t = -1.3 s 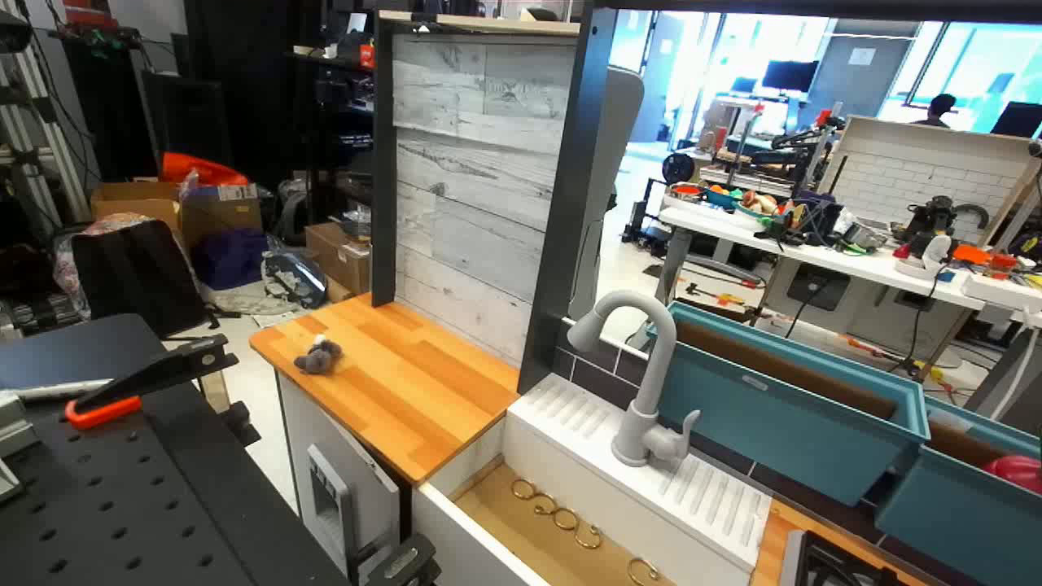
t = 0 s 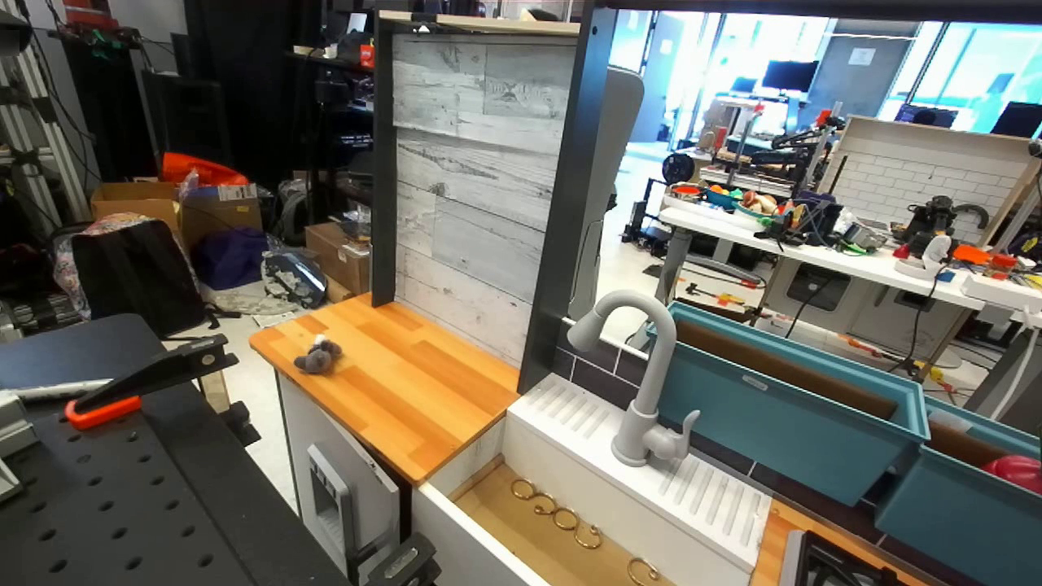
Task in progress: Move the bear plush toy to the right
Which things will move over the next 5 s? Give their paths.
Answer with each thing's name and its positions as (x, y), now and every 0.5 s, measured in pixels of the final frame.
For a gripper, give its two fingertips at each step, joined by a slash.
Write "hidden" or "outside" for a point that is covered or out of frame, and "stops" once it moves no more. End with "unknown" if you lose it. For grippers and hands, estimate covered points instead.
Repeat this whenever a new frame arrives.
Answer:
small grey bear plush toy: (319, 356) (319, 356) (319, 356) (319, 356) (319, 356) (319, 356) (319, 356) (315, 360) (320, 342) (371, 328) (417, 335)
gripper: outside outside (427, 84)/(344, 76) (384, 232)/(314, 219) (365, 307)/(300, 295) (352, 349)/(289, 340) (358, 363)/(299, 356) (334, 371)/(307, 369) (328, 358)/(320, 358) (368, 329)/(360, 328) (447, 340)/(440, 340)

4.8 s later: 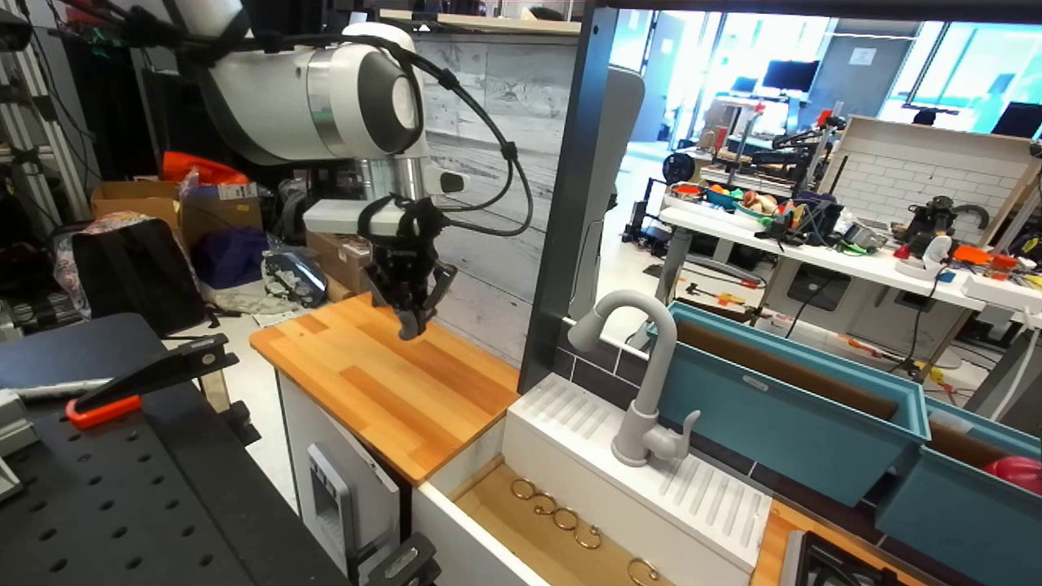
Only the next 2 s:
small grey bear plush toy: (410, 322) (428, 353) (446, 384) (449, 396) (453, 407)
gripper: (420, 333)/(412, 332) (455, 361)/(447, 360) (456, 396)/(448, 395) (469, 398)/(438, 393) (472, 391)/(417, 383)

